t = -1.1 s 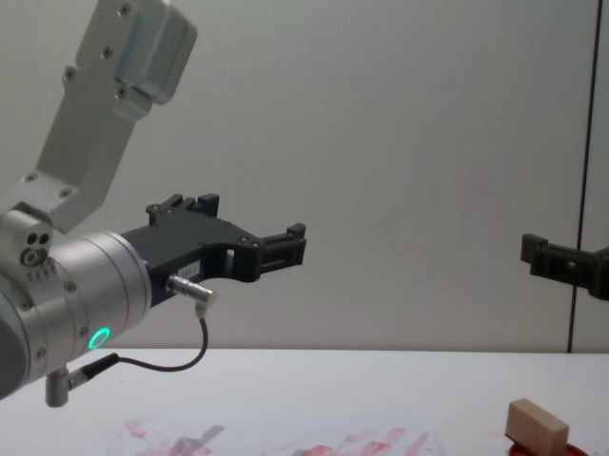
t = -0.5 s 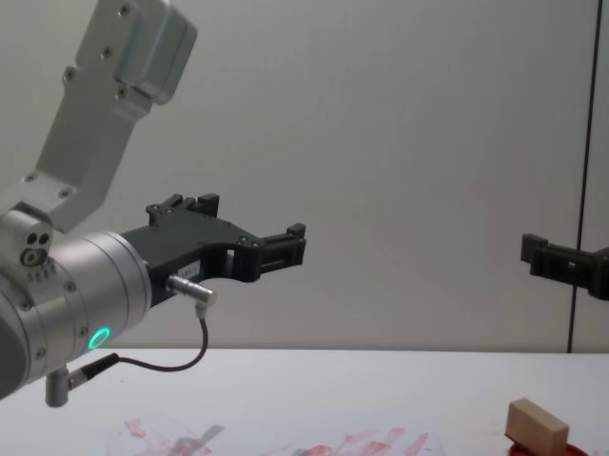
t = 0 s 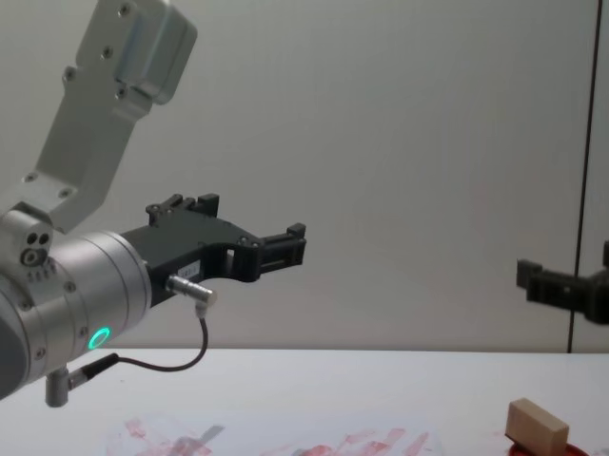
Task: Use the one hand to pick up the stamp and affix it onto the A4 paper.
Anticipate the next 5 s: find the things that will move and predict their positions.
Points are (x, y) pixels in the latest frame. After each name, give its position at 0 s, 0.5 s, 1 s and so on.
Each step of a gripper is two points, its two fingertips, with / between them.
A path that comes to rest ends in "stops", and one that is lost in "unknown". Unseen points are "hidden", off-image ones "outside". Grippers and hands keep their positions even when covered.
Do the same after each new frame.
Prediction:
wooden block stamp: (537, 429) (537, 429) (537, 429) (537, 429) (537, 429) (510, 403) (484, 376) (431, 392) (421, 434) (421, 453) (422, 446)
robot's right gripper: (518, 274)/(599, 254) (516, 343)/(590, 316) (517, 398)/(587, 371) (508, 422)/(572, 399) (513, 426)/(548, 414) (519, 410)/(535, 405) (470, 366)/(485, 360) (414, 386)/(429, 379) (402, 428)/(416, 419) (403, 448)/(417, 439) (405, 454)/(419, 446)

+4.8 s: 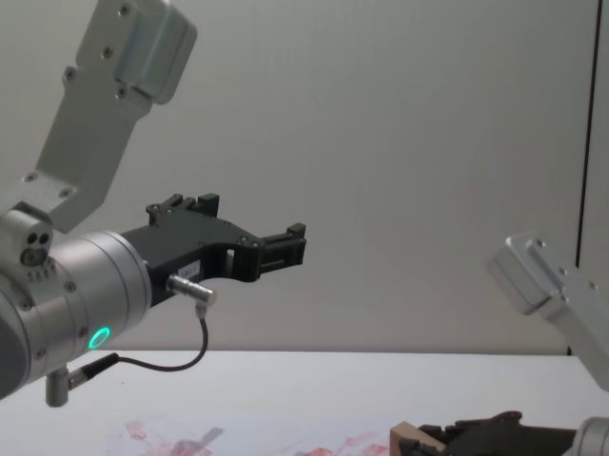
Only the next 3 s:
wooden block stamp: (421, 454) (425, 430) (465, 353) (502, 375) (532, 395) (535, 411) (538, 428)
robot's right gripper: (403, 454)/(418, 445) (407, 425)/(422, 416) (448, 345)/(463, 338) (495, 355)/(509, 349) (519, 393)/(534, 386) (526, 420)/(541, 412) (499, 414)/(544, 392)

